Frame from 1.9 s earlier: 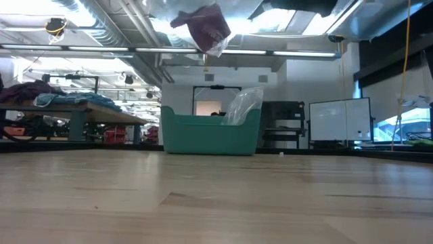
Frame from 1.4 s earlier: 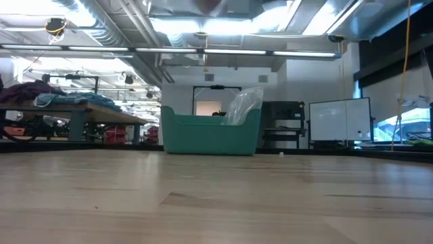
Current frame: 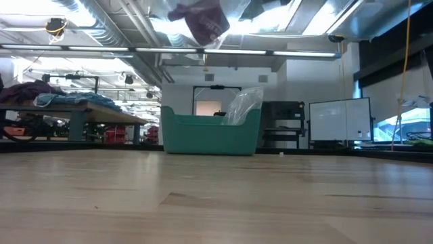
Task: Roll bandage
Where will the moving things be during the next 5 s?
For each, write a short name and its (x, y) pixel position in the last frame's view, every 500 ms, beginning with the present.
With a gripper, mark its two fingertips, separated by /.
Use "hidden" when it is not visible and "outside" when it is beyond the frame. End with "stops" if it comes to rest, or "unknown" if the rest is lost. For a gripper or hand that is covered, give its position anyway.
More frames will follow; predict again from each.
clear plastic bag with maroon bandage: (202, 11) (210, 38) (224, 100) (220, 107) (216, 114) (212, 120) stops
robot's left gripper: outside outside (144, 7)/(144, 1) (148, 24)/(149, 18) (148, 24)/(149, 18) (145, 22)/(145, 17) (130, 19)/(130, 18) (112, 44)/(112, 44) (101, 61)/(101, 61) (105, 59)/(105, 58) (107, 75)/(107, 75)
robot's right gripper: outside (228, 16)/(229, 16) (229, 81)/(229, 81) (235, 108)/(235, 108) (223, 90)/(232, 96) (228, 47)/(234, 56) (287, 27)/(286, 30) (313, 65)/(313, 65) (324, 58)/(324, 59) (344, 57)/(343, 58) (341, 62)/(340, 63)

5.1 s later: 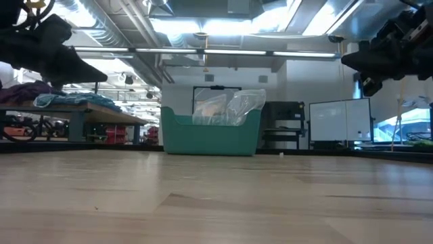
robot's left gripper: (106, 81)/(106, 81) (105, 72)/(105, 72) (103, 56)/(102, 56) stops

